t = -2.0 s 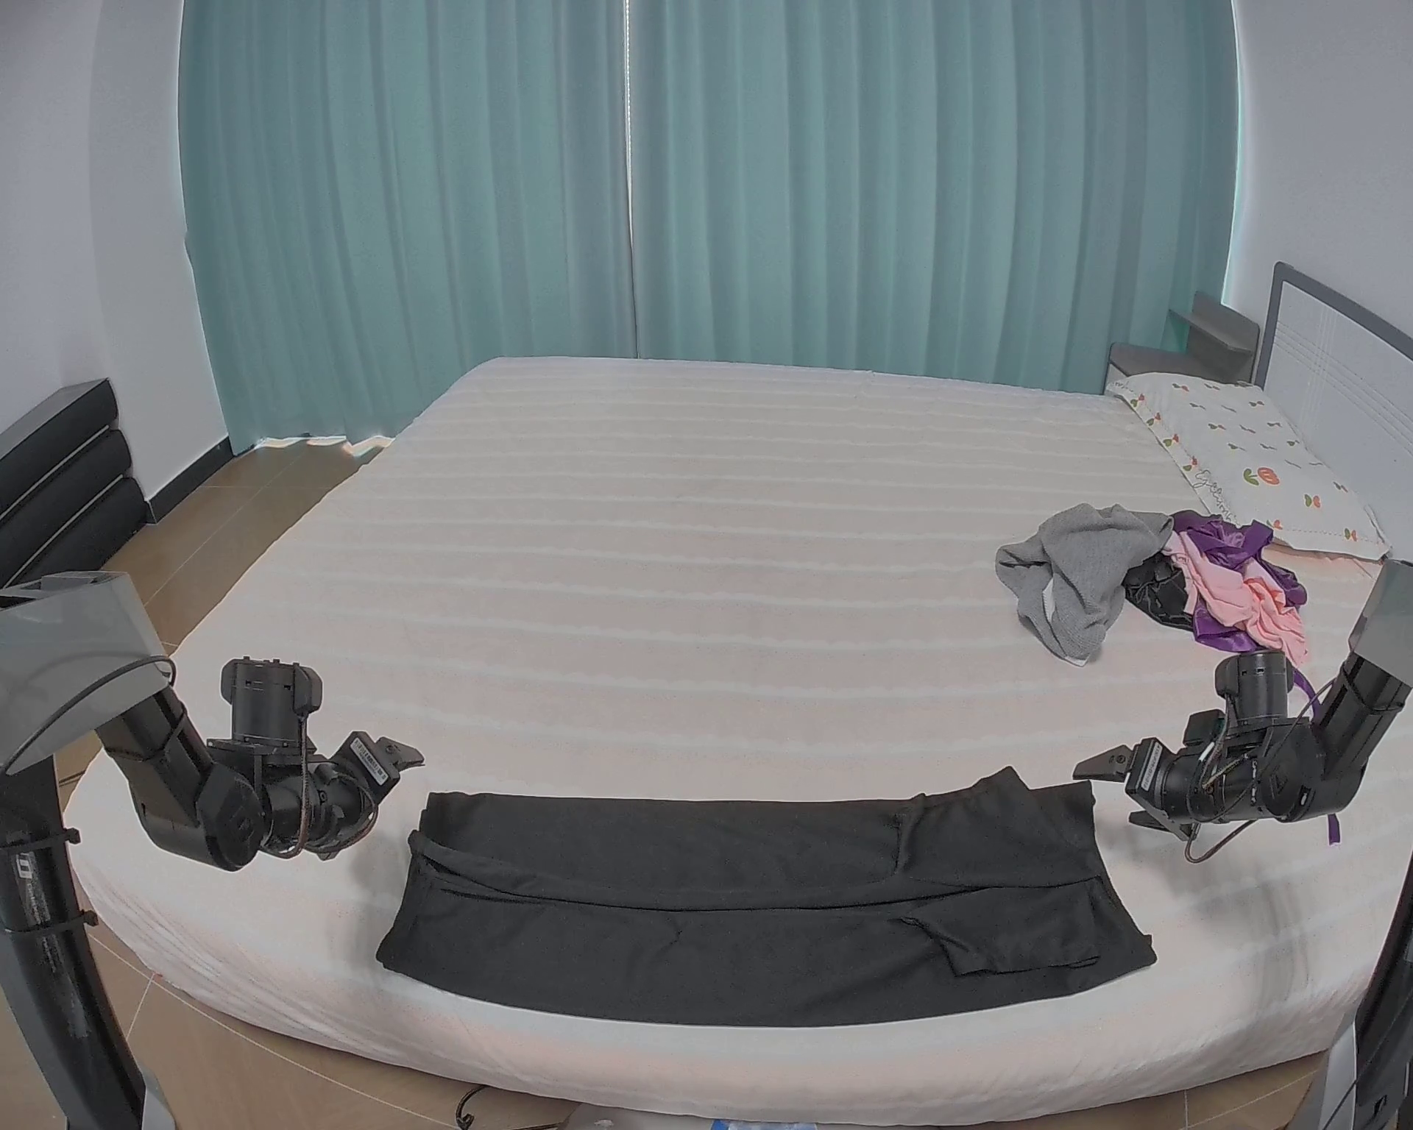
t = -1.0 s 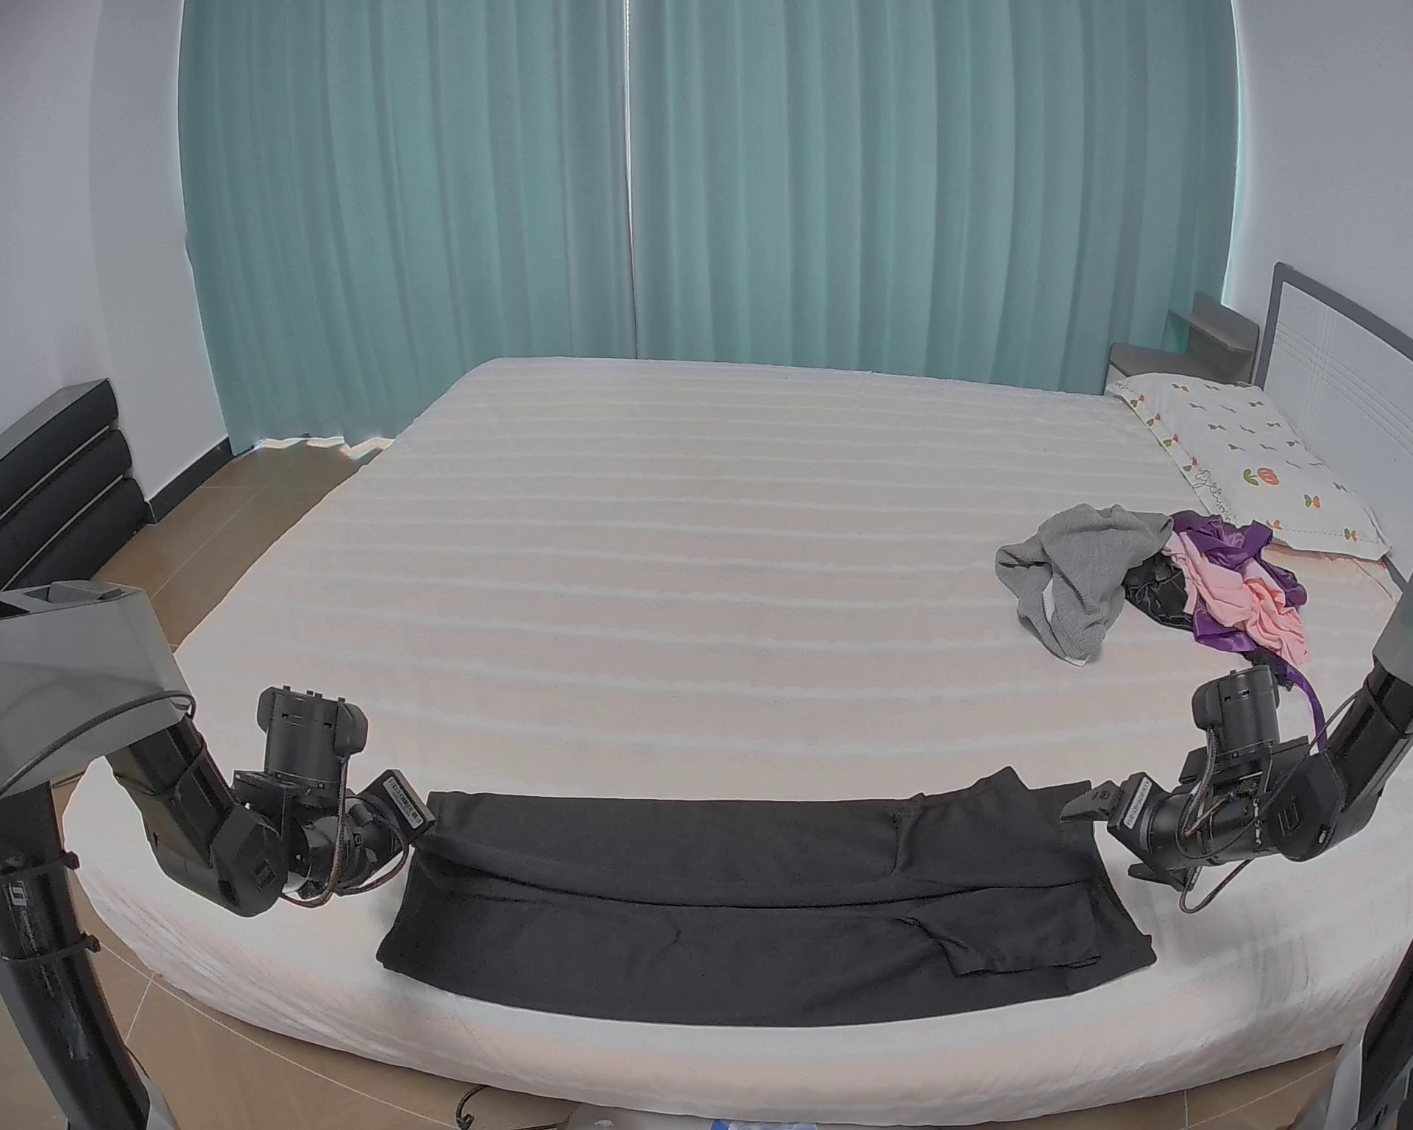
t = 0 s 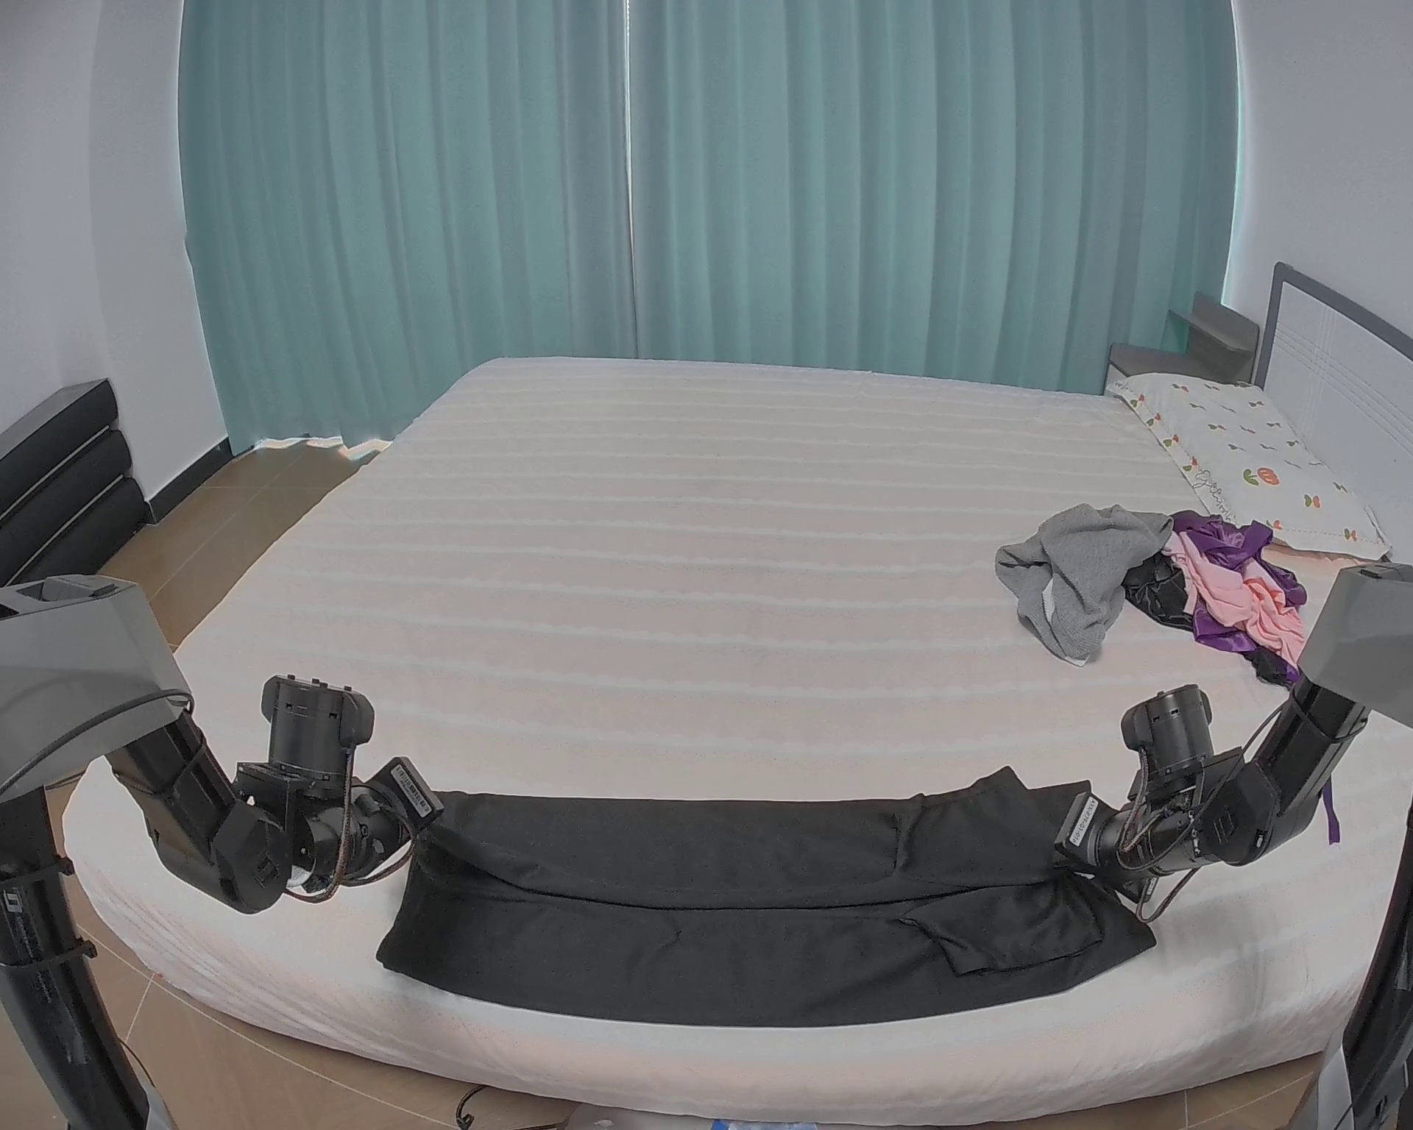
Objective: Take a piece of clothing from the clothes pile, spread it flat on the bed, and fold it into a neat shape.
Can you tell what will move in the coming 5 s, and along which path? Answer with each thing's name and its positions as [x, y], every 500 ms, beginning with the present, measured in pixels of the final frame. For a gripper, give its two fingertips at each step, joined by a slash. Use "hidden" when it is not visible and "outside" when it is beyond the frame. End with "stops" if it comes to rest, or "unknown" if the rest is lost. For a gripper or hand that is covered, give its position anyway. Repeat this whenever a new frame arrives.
black shirt: [766, 905] [766, 905] [765, 902] [764, 896] [760, 870] [757, 857] [759, 872] [762, 893] stops
robot's left gripper: [419, 815]/[422, 812] [418, 815]/[422, 812] [418, 814]/[422, 810] [420, 784]/[424, 781] [408, 701]/[412, 697] [400, 691]/[404, 688] [400, 729]/[403, 726] [395, 787]/[399, 783] [398, 832]/[402, 829] [398, 850]/[402, 846] [388, 874]/[423, 848]
robot's right gripper: [1060, 861]/[1064, 864] [1059, 862]/[1082, 877] [1042, 838]/[1094, 873] [1080, 808]/[1084, 812] [1061, 701]/[1064, 704] [1049, 676]/[1053, 680] [1055, 717]/[1058, 720] [1074, 790]/[1077, 793] [1069, 829]/[1073, 831] [1072, 844]/[1076, 846] [1045, 847]/[1097, 867]

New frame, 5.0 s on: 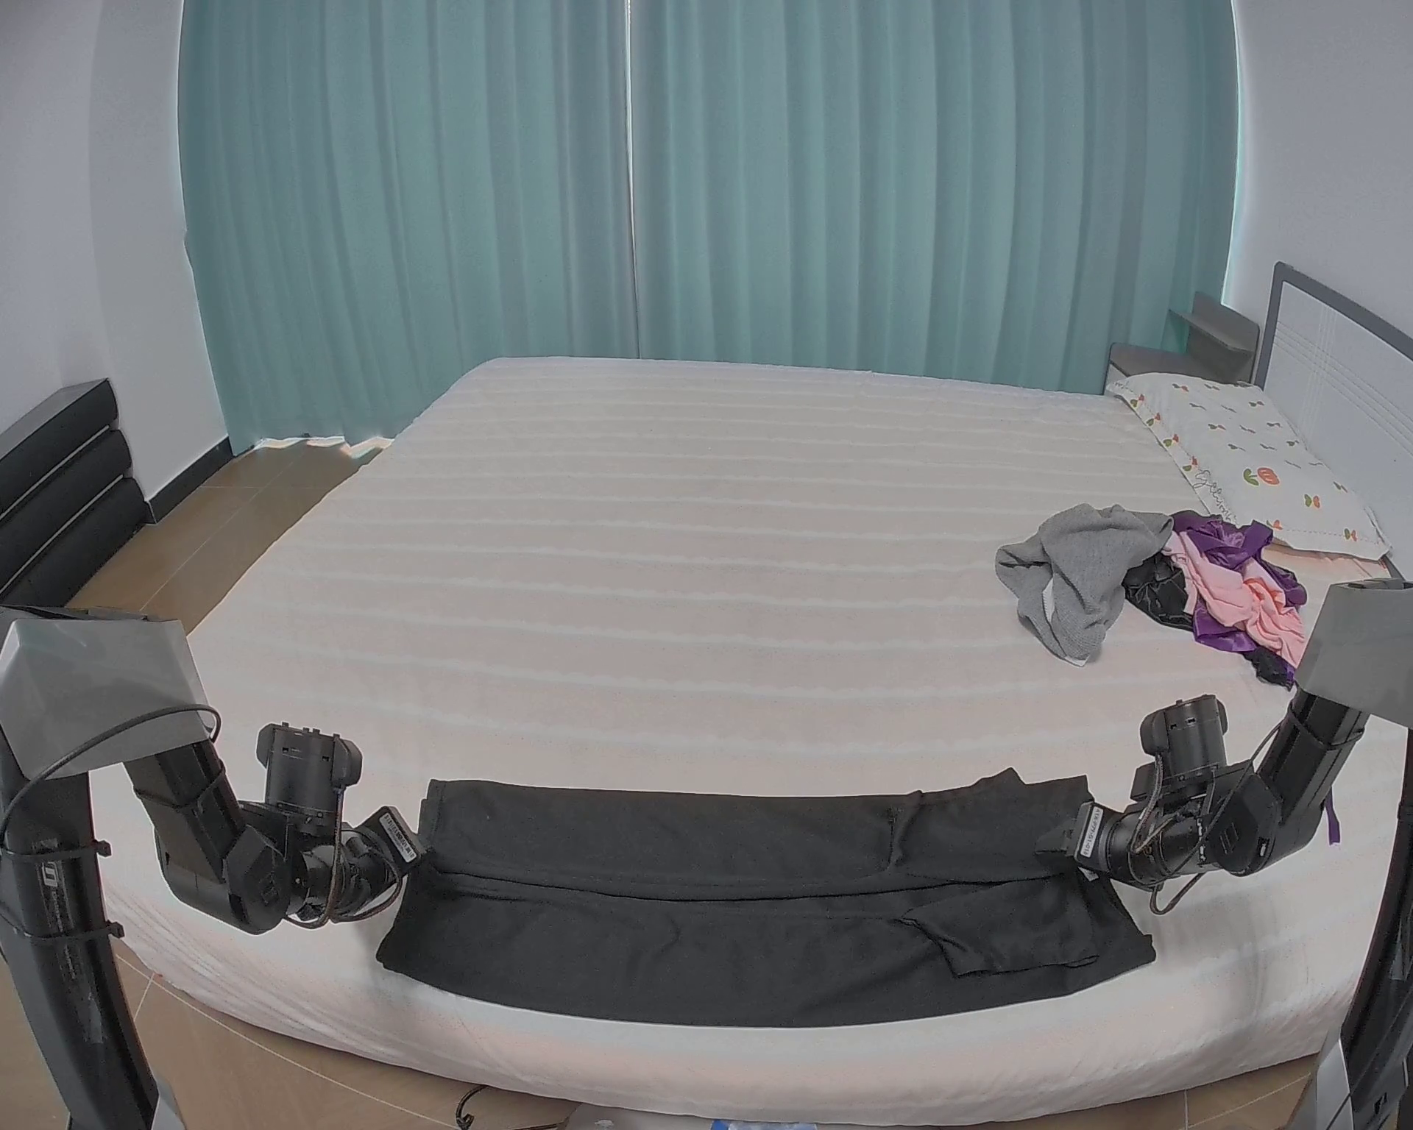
robot's left gripper: [388, 874]/[423, 848] [372, 831]/[442, 774] [400, 801]/[468, 745] [427, 780]/[430, 777] [414, 781]/[417, 778] stops
robot's right gripper: [1045, 847]/[1097, 867] [1060, 780]/[1130, 816] [1066, 764]/[1131, 805] [1062, 761]/[1126, 802] [1053, 760]/[1117, 801] [1000, 759]/[1064, 797] [1003, 800]/[1065, 821] [1050, 831]/[1054, 832] [1050, 837]/[1068, 842] [983, 765]/[1048, 793] [887, 776]/[966, 795]

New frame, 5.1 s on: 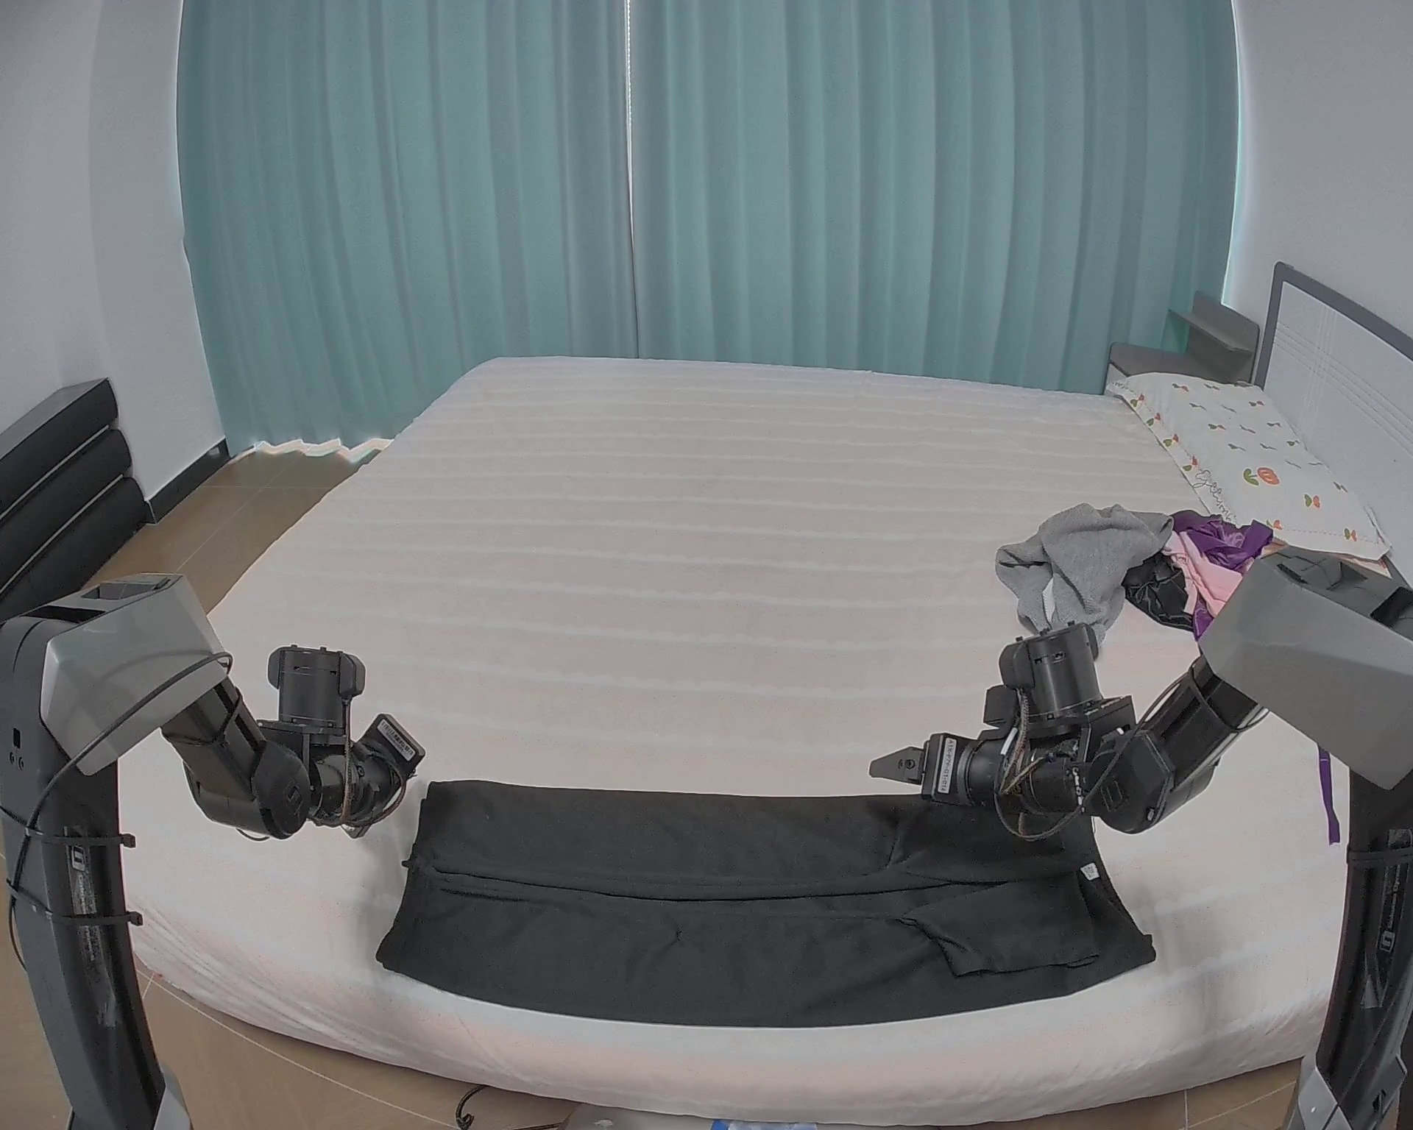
black shirt: [766, 903] [766, 903] [766, 903] [766, 903] [766, 903] [766, 903] [766, 903] [766, 903] [766, 896] [766, 841] [766, 832]
robot's left gripper: [407, 775]/[410, 771] [408, 776]/[410, 772] [407, 775]/[410, 772] [408, 776]/[411, 772] [408, 776]/[412, 772] [408, 778]/[411, 774] [408, 777]/[411, 774] [407, 780]/[410, 776] [407, 790]/[410, 787] [409, 783]/[412, 779] [408, 795]/[459, 741]
robot's right gripper: [878, 768]/[959, 786] [861, 794]/[944, 791] [903, 793]/[907, 792] [890, 786]/[895, 786] [866, 767]/[947, 767] [956, 736]/[1029, 760] [981, 770]/[1004, 777] [1003, 771]/[1009, 773] [998, 752]/[1066, 784] [1084, 747]/[1138, 791] [1095, 749]/[1145, 800]

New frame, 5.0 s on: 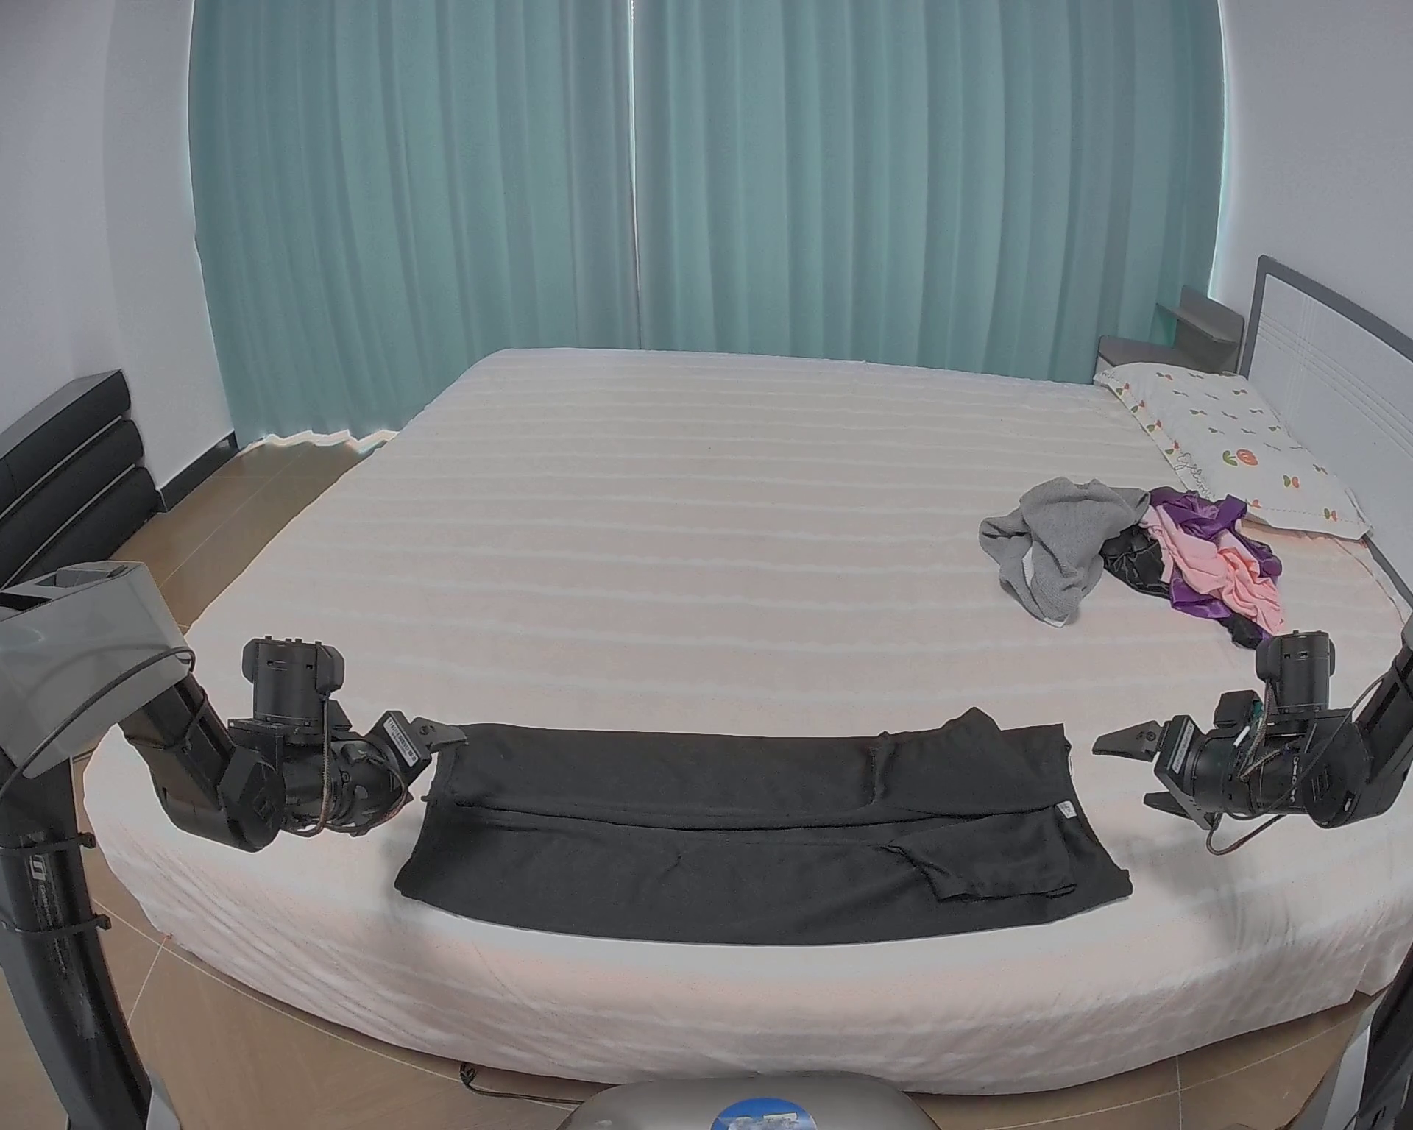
black shirt: [766, 832] [766, 832] [766, 832] [766, 832] [766, 832] [766, 832] [766, 814] [770, 803] [731, 801] [683, 804] [629, 808]
robot's left gripper: [408, 795]/[459, 741] [410, 788]/[477, 749] [429, 786]/[499, 757] [432, 801]/[503, 774] [466, 796]/[471, 794] [458, 794]/[464, 792] [459, 790]/[465, 788] [471, 766]/[476, 764] [475, 744]/[481, 741] [509, 731]/[515, 728] [587, 719]/[594, 716]

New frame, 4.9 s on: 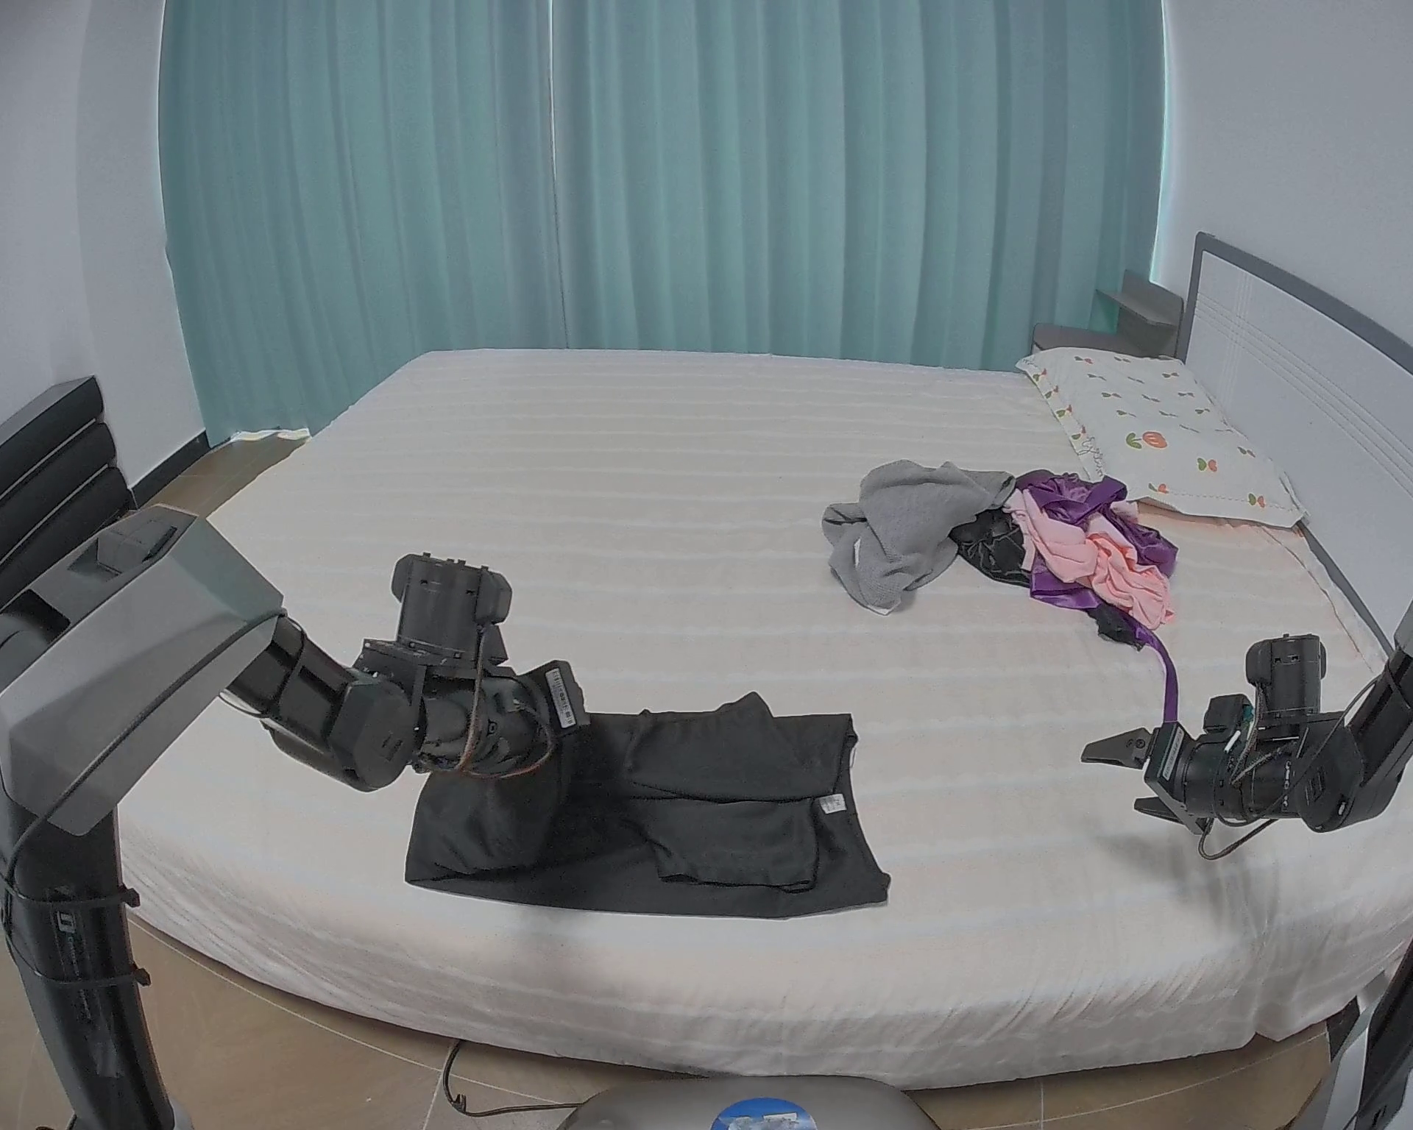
black shirt: [640, 808] [583, 810] [579, 821] [585, 821] [587, 821] [599, 820] [656, 819] [755, 819] [784, 826] stops
robot's left gripper: [570, 719]/[578, 716] [640, 705]/[648, 703] [670, 731]/[678, 729] [663, 750]/[749, 721] [614, 766]/[709, 712] [562, 773]/[630, 692] [506, 787]/[558, 701] [492, 796]/[540, 711] [494, 804]/[542, 721] stops
robot's right gripper: [1087, 756]/[1138, 804] [1086, 757]/[1138, 806] [1086, 758]/[1138, 807] [1085, 761]/[1136, 809] [1083, 763]/[1135, 811] [1012, 775]/[1086, 809] [864, 795]/[962, 808] [847, 809]/[948, 818] [859, 829]/[961, 830] [948, 861]/[1048, 858] [973, 820]/[1068, 829]

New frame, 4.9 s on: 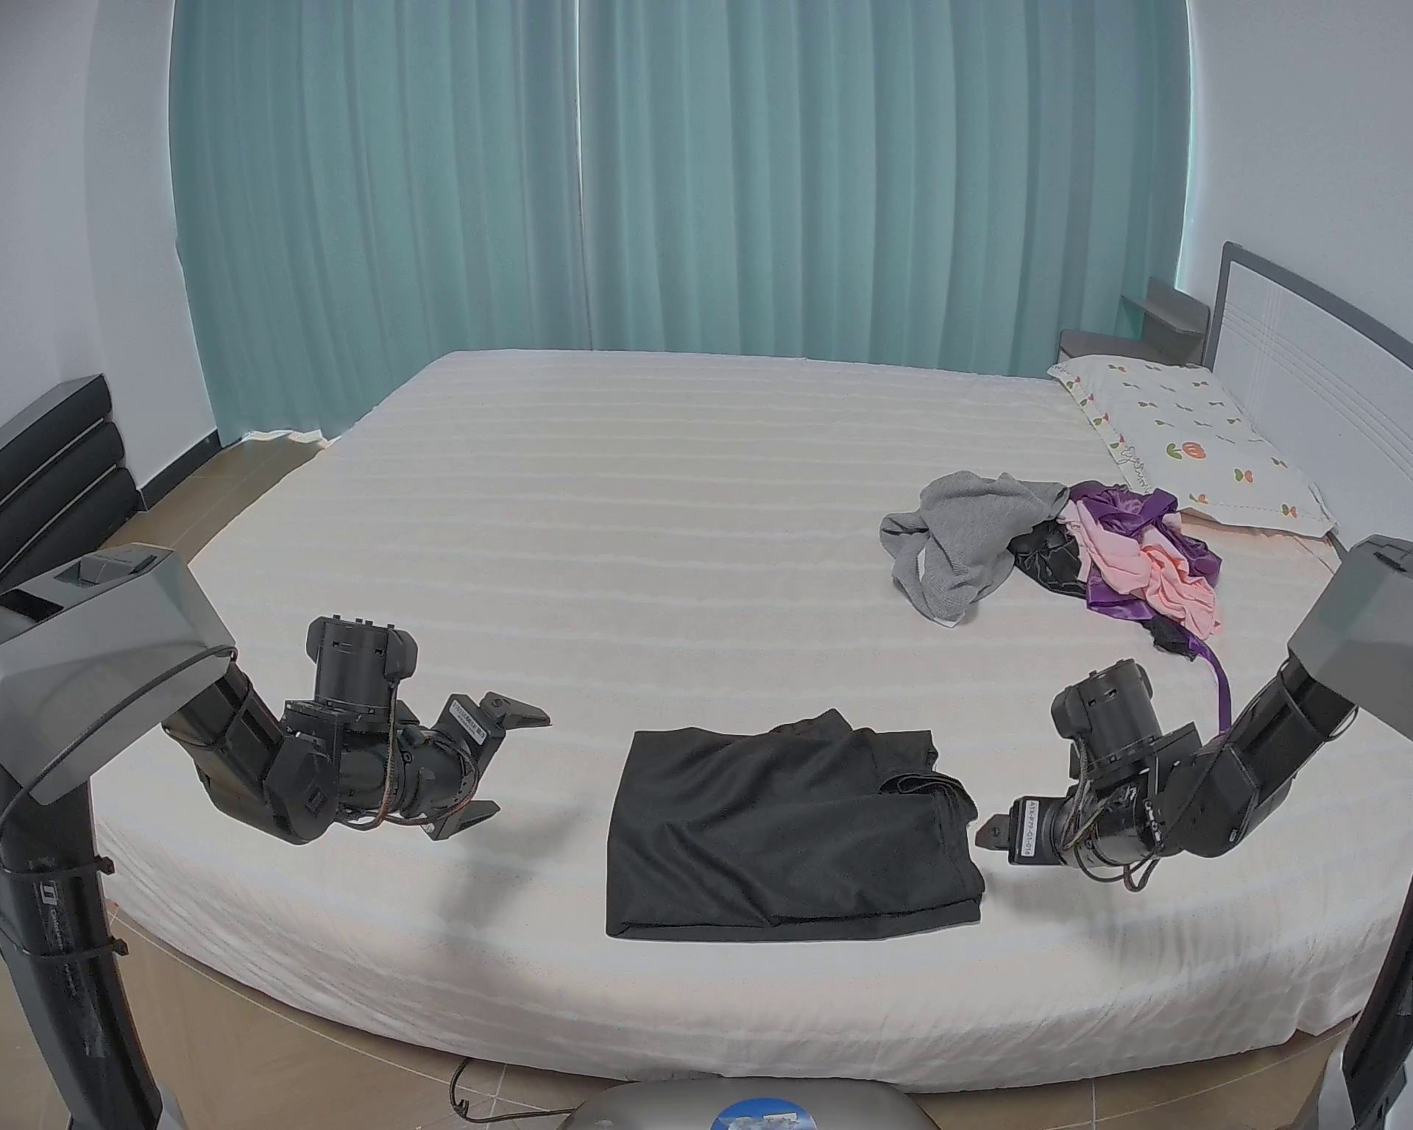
black shirt: [790, 832] [790, 832] [793, 861] stops
robot's left gripper: [495, 806]/[544, 722] [492, 801]/[538, 716] [494, 806]/[542, 722] [494, 805]/[542, 721] [494, 805]/[542, 721] [496, 802]/[543, 718] [509, 797]/[564, 719] [553, 791]/[623, 730] [586, 778]/[656, 719] stops
robot's right gripper: [986, 841]/[1083, 844] [877, 764]/[970, 796] [828, 812]/[923, 837] [854, 763]/[942, 794] [918, 714]/[993, 753] [897, 730]/[968, 760] [942, 742]/[946, 744] [965, 733]/[969, 735] [909, 719]/[979, 755] [933, 757]/[938, 758] [964, 738]/[968, 739]

